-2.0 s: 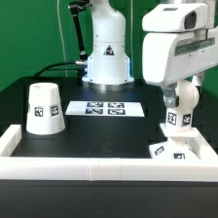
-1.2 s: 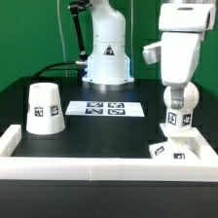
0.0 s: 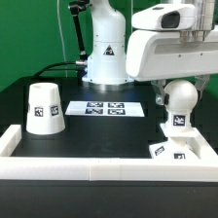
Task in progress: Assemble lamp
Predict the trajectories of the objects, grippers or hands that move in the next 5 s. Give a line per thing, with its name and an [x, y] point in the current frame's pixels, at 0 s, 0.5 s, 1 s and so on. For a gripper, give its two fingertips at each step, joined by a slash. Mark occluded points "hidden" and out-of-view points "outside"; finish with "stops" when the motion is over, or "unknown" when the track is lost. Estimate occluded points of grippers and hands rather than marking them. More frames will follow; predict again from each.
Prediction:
white lamp bulb: [180, 105] [180, 105] [179, 104] [180, 104] [181, 103] [177, 104] [174, 104] [171, 104] [169, 105] [168, 105] [166, 106]
white lamp base: [176, 147] [176, 147] [176, 148] [176, 147] [176, 147] [173, 147] [170, 147] [168, 148] [166, 148] [164, 148] [163, 149]
gripper: [166, 103]/[191, 99] [163, 102]/[194, 100] [162, 99]/[196, 102] [165, 97]/[195, 103] [171, 96]/[192, 104] [179, 94]/[190, 105] [182, 92]/[201, 102] [187, 90]/[211, 100] [180, 90]/[211, 100] [151, 99]/[179, 108] [142, 98]/[174, 106]

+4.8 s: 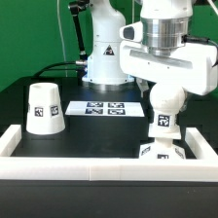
white lamp shade: [45, 110] [45, 110] [45, 110] [45, 110] [45, 110] [45, 110] [47, 110] [48, 111] [49, 110] [65, 97] [85, 78]
gripper: [149, 99]/[178, 108] [120, 97]/[153, 104] [103, 97]/[135, 103] [69, 89]/[101, 94] [52, 85]/[84, 89] [52, 82]/[82, 86] [48, 92]/[78, 96] [51, 97]/[71, 100] [64, 98]/[66, 98] [72, 94]/[74, 94] [103, 61]/[105, 61]

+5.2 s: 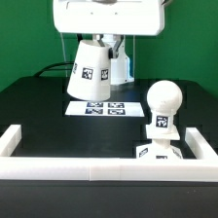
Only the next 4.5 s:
white lamp base: [160, 150] [160, 150] [160, 150] [160, 150] [160, 150] [160, 150] [160, 149] [158, 149] [156, 149] [155, 149]
white lamp shade: [91, 72] [110, 65] [126, 55] [143, 47] [158, 46] [165, 72] [166, 95] [162, 101] [159, 107] [157, 111]
gripper: [106, 58]/[109, 58] [123, 52]/[126, 52] [149, 34]/[151, 34] [153, 31]/[156, 31] [181, 27]/[184, 27] [186, 51]/[189, 51] [187, 77]/[190, 77] [188, 84]/[191, 84] [172, 78]/[199, 79] [162, 59]/[205, 61]

